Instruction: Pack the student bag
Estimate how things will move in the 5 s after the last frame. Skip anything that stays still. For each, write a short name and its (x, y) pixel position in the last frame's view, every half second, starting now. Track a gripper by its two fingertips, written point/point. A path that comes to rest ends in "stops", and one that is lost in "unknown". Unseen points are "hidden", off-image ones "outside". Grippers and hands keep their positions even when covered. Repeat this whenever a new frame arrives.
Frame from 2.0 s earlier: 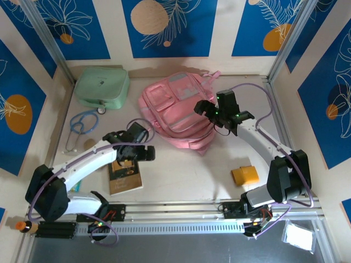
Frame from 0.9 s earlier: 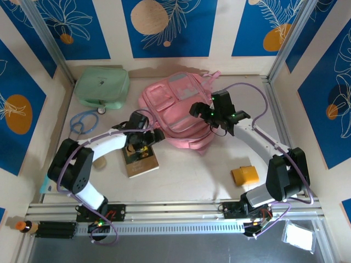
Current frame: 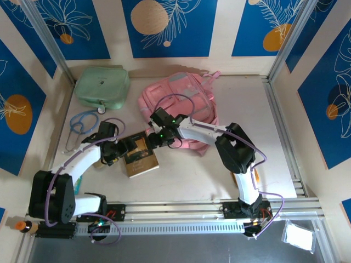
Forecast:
brown and black book: (140, 155) (140, 155) (140, 154) (141, 153) (143, 152) (146, 147) (143, 144) (139, 129) (146, 103) (167, 91) (171, 90)
robot's left gripper: (118, 159)/(134, 148) (122, 161)/(135, 153) (124, 160)/(135, 154) (126, 161)/(137, 153) (129, 159)/(137, 152) (136, 149)/(141, 144) (137, 150)/(138, 148) (128, 137)/(130, 136) (143, 105)/(144, 104) (162, 97)/(163, 95) (166, 96)/(166, 94)
robot's right gripper: (151, 146)/(160, 144) (148, 146)/(155, 144) (150, 149)/(155, 147) (152, 148)/(155, 147) (153, 147)/(156, 146) (156, 144)/(159, 143) (156, 144)/(159, 143) (160, 128)/(171, 128) (173, 116)/(182, 123) (180, 104)/(183, 115) (178, 98)/(178, 111)

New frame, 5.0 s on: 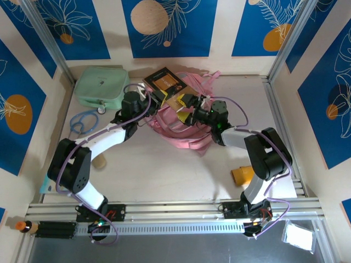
brown and black book: (171, 90) (166, 93) (166, 95) (197, 95) (229, 102) (230, 108) (234, 109) (238, 111) (230, 110) (219, 115) (206, 108)
robot's left gripper: (166, 96)/(166, 94) (163, 99)/(164, 98) (161, 103)/(162, 100) (165, 108)/(179, 104) (182, 116)/(198, 125) (187, 119)/(196, 126) (188, 122)/(193, 126) (190, 121)/(190, 121) (181, 102)/(181, 102) (185, 98)/(185, 98) (186, 98)/(186, 98)
robot's right gripper: (178, 98)/(178, 111) (180, 97)/(179, 106) (180, 101)/(180, 103) (207, 100)/(207, 102) (235, 109)/(236, 111) (236, 114)/(238, 116) (237, 116)/(239, 117) (242, 117)/(244, 118) (238, 117)/(239, 118) (228, 122)/(229, 123) (211, 115)/(212, 117)

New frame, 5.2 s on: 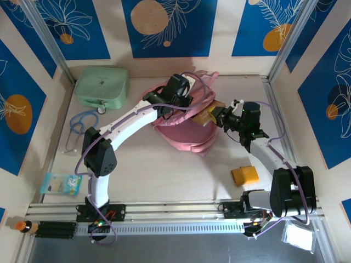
brown and black book: (201, 106) (200, 103) (194, 103) (186, 104) hidden hidden hidden hidden hidden hidden hidden
pink backpack: (182, 112) (183, 112) (183, 112) (183, 112) (183, 112) (183, 112) (183, 113) (183, 113) (182, 112) (177, 108) (177, 106)
robot's left gripper: (186, 98)/(186, 98) (186, 96)/(186, 96) (186, 97)/(186, 97) (186, 97)/(186, 98) (186, 97)/(186, 98) (187, 102)/(187, 102) (165, 113)/(178, 113) (145, 128)/(154, 124) (151, 126)/(153, 124) (150, 124)/(150, 123) (162, 129)/(162, 128)
robot's right gripper: (209, 111)/(210, 112) (210, 107)/(211, 108) (202, 111)/(203, 113) (197, 107)/(197, 109) (191, 100)/(194, 110) (209, 120)/(215, 132) (220, 129)/(230, 141) (213, 135)/(223, 145) (206, 135)/(214, 141) (203, 126)/(209, 130) (214, 112)/(224, 119)

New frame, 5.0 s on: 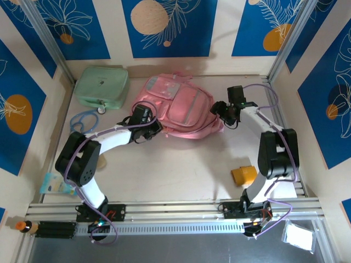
robot's left gripper: (162, 129)/(162, 128) (166, 128)/(166, 128) (167, 126)/(168, 126) (168, 126)/(168, 125) (168, 124)/(168, 124) (170, 123)/(170, 123) (171, 123)/(171, 123) (171, 123)/(171, 123) (171, 123)/(171, 123) (168, 124)/(168, 124) (167, 124)/(167, 123)
robot's right gripper: (214, 112)/(224, 119) (182, 132)/(189, 133) (172, 135)/(175, 134) (173, 131)/(180, 131) (171, 130)/(180, 129) (175, 129)/(181, 129) (175, 129)/(180, 129) (175, 128)/(179, 128) (180, 129)/(181, 129) (203, 132)/(205, 132) (201, 131)/(202, 131)

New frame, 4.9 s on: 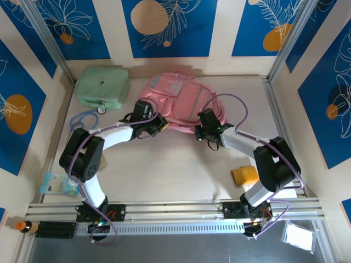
pink backpack: (182, 102) (180, 102) (174, 106) (167, 108) stops
robot's left gripper: (167, 124)/(167, 124) (164, 123)/(165, 123) (144, 125)/(151, 118) (145, 136)/(150, 126) (149, 133)/(152, 127) (153, 131)/(153, 130) (152, 130)/(153, 130) (150, 130)/(152, 127) (127, 129)/(136, 122) (130, 132)/(139, 125) (132, 133)/(139, 127)
robot's right gripper: (200, 131)/(203, 131) (208, 132)/(209, 132) (181, 138)/(182, 138) (160, 141)/(160, 141) (161, 143)/(161, 143) (173, 143)/(174, 143) (195, 135)/(196, 135) (191, 141)/(192, 141) (158, 142)/(158, 142) (151, 142)/(151, 142) (152, 144)/(152, 144)

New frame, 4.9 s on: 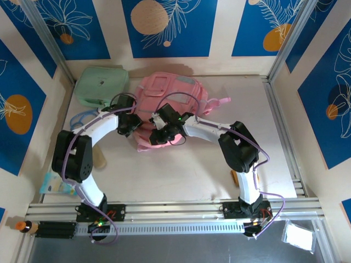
robot's left gripper: (132, 132)/(140, 125) (135, 131)/(136, 131) (136, 132)/(136, 132) (135, 132)/(136, 132) (135, 132)/(136, 132) (131, 133)/(137, 131) (146, 120)/(161, 126) (158, 119)/(165, 132) (164, 118)/(167, 128) (167, 117)/(167, 118) (162, 123)/(162, 123)
robot's right gripper: (152, 144)/(152, 144) (155, 144)/(155, 143) (177, 143)/(177, 143) (192, 132)/(194, 132) (201, 121)/(206, 121) (201, 119)/(211, 120) (197, 118)/(210, 122) (200, 117)/(212, 122) (201, 117)/(212, 123) (199, 117)/(210, 123) (192, 108)/(201, 113)

